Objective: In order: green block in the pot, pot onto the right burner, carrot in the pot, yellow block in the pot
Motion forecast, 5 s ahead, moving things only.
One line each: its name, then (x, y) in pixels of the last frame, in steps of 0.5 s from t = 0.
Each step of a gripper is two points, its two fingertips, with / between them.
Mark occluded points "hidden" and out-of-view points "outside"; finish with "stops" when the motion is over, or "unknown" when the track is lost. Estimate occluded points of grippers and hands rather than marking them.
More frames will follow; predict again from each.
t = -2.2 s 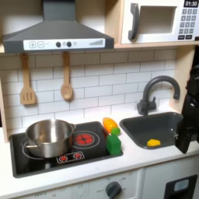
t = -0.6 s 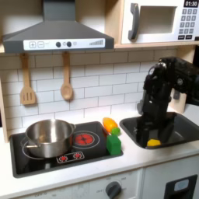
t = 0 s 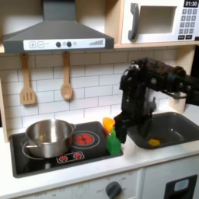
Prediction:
green block: (114, 145) (114, 145) (114, 145) (114, 145) (114, 145) (114, 145) (114, 145) (116, 145) (119, 140) (118, 130) (106, 120)
gripper: (123, 140)/(139, 135) (113, 137)/(129, 132) (112, 135)/(128, 131) (112, 135)/(128, 131) (106, 135)/(122, 131) (105, 140)/(120, 137) (106, 148)/(121, 144) (109, 148)/(119, 144) (111, 147)/(119, 145) (111, 132)/(118, 130) (99, 118)/(106, 116)

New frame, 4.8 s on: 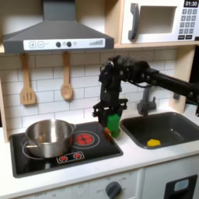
green block: (113, 122) (96, 116) (80, 114) (69, 116) (57, 122) (41, 135) (43, 141) (43, 141) (45, 140) (55, 139) (63, 138)
steel pot: (50, 139) (50, 139) (50, 139) (50, 139) (50, 139) (50, 139) (50, 139) (50, 139) (52, 138) (63, 137) (70, 137)
gripper: (104, 124)/(112, 122) (89, 114)/(96, 112) (70, 115)/(77, 113) (60, 116)/(67, 114) (51, 119)/(58, 116) (46, 122)/(59, 118) (47, 131)/(60, 128) (55, 136)/(58, 135) (63, 137)/(63, 137) (74, 135)/(74, 135) (85, 135)/(85, 135)

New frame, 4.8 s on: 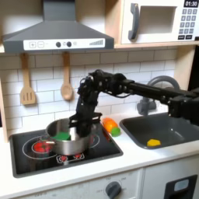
green block: (61, 138) (64, 138) (68, 137) stops
steel pot: (69, 137) (72, 136) (75, 136) stops
gripper: (81, 134)/(81, 134) (89, 133)/(89, 133) (90, 123)/(90, 123) (98, 117)/(102, 116) (103, 118)/(117, 114) (111, 118)/(125, 114) (108, 119)/(122, 115) (102, 121)/(116, 118) (104, 123)/(117, 120) (103, 127)/(116, 124) (104, 128)/(114, 126)

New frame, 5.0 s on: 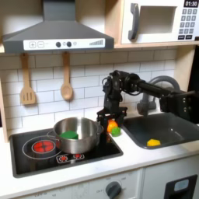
green block: (69, 137) (69, 137) (69, 137) (69, 137) (69, 137) (69, 137) (69, 137) (68, 137) (66, 138) (71, 138) (80, 138)
steel pot: (76, 136) (76, 136) (76, 136) (76, 136) (76, 136) (76, 136) (76, 136) (76, 136) (76, 136) (81, 136) (89, 136)
toy carrot: (113, 127) (115, 121) (113, 115) (103, 114) (93, 114) (87, 118) (83, 124) (81, 128) (79, 133) (83, 134) (92, 134)
gripper: (104, 128)/(114, 126) (106, 124)/(116, 122) (104, 116)/(113, 113) (96, 111)/(106, 108) (87, 113)/(95, 110) (80, 118)/(87, 115) (78, 126)/(85, 121) (77, 132)/(87, 127) (82, 136)/(86, 134) (90, 135)/(90, 135) (101, 135)/(101, 135)

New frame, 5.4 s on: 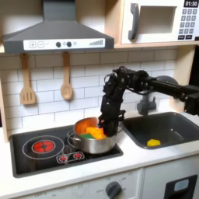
gripper: (108, 134)/(108, 134) (111, 130)/(111, 130) (113, 122)/(113, 122) (128, 117)/(128, 117) (146, 120)/(146, 120) (150, 125)/(150, 125) (145, 131)/(151, 130) (146, 138)/(160, 135) (148, 143)/(162, 140) (147, 147)/(160, 144) (144, 148)/(156, 146)

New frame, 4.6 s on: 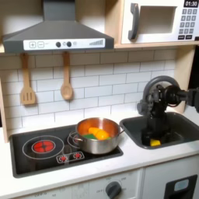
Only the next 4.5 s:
yellow block: (153, 146) (154, 145) (156, 141) (157, 136) (159, 128) (156, 119) (146, 113) (129, 108) (112, 110) (101, 116)
gripper: (146, 147)/(159, 145) (144, 148)/(155, 146) (145, 147)/(155, 146) (149, 139)/(158, 137) (150, 128)/(160, 126) (148, 119)/(158, 116) (138, 112)/(147, 109) (121, 106)/(130, 102) (103, 108)/(113, 105) (92, 114)/(101, 112)

